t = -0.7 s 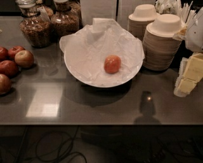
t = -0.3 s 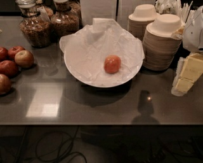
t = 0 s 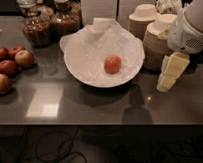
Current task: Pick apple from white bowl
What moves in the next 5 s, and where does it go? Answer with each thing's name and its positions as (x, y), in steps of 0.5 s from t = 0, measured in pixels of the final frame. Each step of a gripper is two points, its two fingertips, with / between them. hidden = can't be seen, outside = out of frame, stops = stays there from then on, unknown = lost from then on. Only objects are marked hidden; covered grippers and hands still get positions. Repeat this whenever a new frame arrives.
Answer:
robot gripper: (162, 90)/(160, 37) (153, 86)/(151, 35) (140, 83)/(139, 35) (126, 80)/(127, 37) (119, 79)/(121, 39) (116, 79)/(117, 42) (112, 79)/(114, 44) (111, 81)/(113, 47) (110, 81)/(112, 49) (110, 77)/(110, 54) (109, 74)/(108, 58)

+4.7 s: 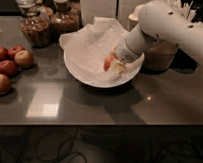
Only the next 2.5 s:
red apple: (112, 63) (111, 64) (111, 65) (112, 62) (113, 55) (115, 47)
robot gripper: (109, 74)/(108, 58) (109, 74)/(108, 59) (109, 74)/(107, 60) (109, 73)/(107, 57) (112, 66)/(108, 49) (114, 59)/(109, 40)

